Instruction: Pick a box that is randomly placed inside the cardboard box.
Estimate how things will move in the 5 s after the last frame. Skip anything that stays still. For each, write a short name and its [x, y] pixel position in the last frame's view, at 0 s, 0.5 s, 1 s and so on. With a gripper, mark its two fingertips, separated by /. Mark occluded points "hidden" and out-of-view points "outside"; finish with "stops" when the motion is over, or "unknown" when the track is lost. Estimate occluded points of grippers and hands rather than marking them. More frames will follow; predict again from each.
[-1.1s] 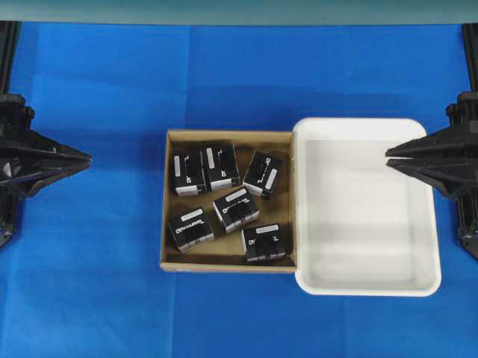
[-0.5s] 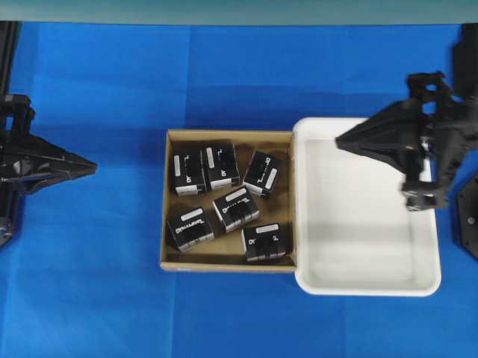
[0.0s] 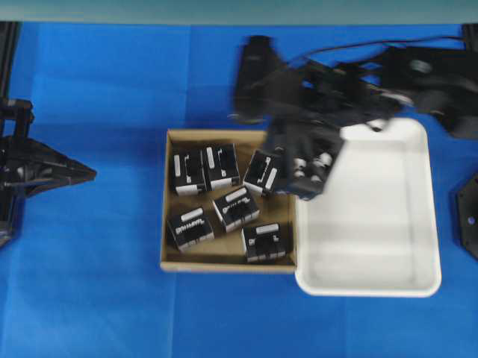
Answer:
small black box with white label: [189, 173] [189, 173] [189, 173] [189, 173] [189, 173] [189, 173] [189, 173] [188, 171] [186, 167] [211, 154] [274, 136]
robot's left gripper: [80, 165]/[80, 165] [79, 172]/[79, 172] [78, 172]/[78, 172] [79, 172]/[79, 172] [79, 172]/[79, 172] stops
robot's right gripper: [267, 154]/[267, 154] [202, 149]/[202, 148] [192, 148]/[191, 143] [190, 178]/[184, 131] [186, 195]/[181, 148] [182, 193]/[178, 148] [184, 190]/[179, 144] [187, 201]/[181, 157] [173, 188]/[170, 155] [194, 174]/[191, 137] [266, 150]/[265, 111]

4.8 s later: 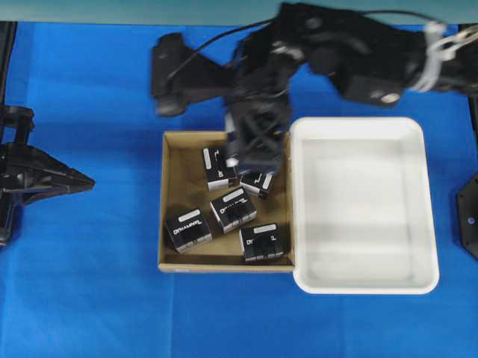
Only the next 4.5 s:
small black box with white label: [246, 140] [316, 130] [329, 137] [329, 149] [322, 153] stops
robot's right gripper: [233, 160]/[231, 120] [301, 147]/[302, 110] [320, 153]/[319, 119] [320, 167]/[318, 135] [315, 172]/[315, 129] [313, 170]/[313, 125] [307, 148]/[313, 99] [300, 144]/[308, 87] [294, 138]/[303, 78] [293, 154]/[299, 89]

